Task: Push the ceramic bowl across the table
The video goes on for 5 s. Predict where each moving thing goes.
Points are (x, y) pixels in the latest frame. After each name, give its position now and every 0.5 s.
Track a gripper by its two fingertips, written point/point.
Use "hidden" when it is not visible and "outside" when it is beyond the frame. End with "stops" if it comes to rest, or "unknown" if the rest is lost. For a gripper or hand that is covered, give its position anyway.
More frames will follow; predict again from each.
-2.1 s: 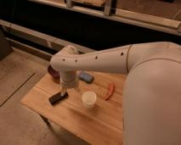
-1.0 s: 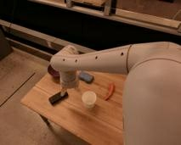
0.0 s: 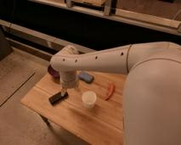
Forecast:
robot's right gripper: (65, 96)/(80, 94) (71, 95)/(75, 95) (76, 92)/(77, 92) (79, 90)/(80, 89) (83, 87)/(84, 87) (85, 83)/(87, 83) (83, 81)/(84, 80) (80, 79)/(81, 78) (78, 77)/(79, 77) (75, 77)/(76, 77) (74, 76)/(75, 75)

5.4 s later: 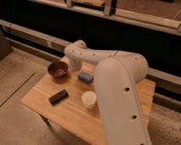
purple ceramic bowl: (58, 70) (58, 70) (58, 70) (58, 70) (58, 70) (57, 69) (56, 69) (55, 68) stops
robot's right gripper: (73, 76)/(74, 75) (73, 75)/(74, 74) (72, 75)/(73, 74) (72, 75)/(73, 74) (72, 75)/(73, 74) (70, 73)/(71, 73) (67, 73)/(68, 72) (66, 70)/(67, 69) (66, 68)/(66, 67) (71, 66)/(71, 65) (67, 62)/(68, 61)

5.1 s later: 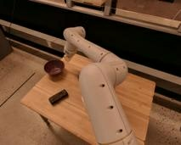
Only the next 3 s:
purple ceramic bowl: (54, 68) (54, 68) (54, 68) (53, 68) (53, 67) (51, 66) (51, 65)
robot's right gripper: (67, 62)/(67, 62) (69, 66)/(69, 65) (63, 65)/(64, 64) (68, 64)/(69, 64) (65, 68)/(66, 67) (62, 68)/(63, 67) (65, 61)/(65, 60)

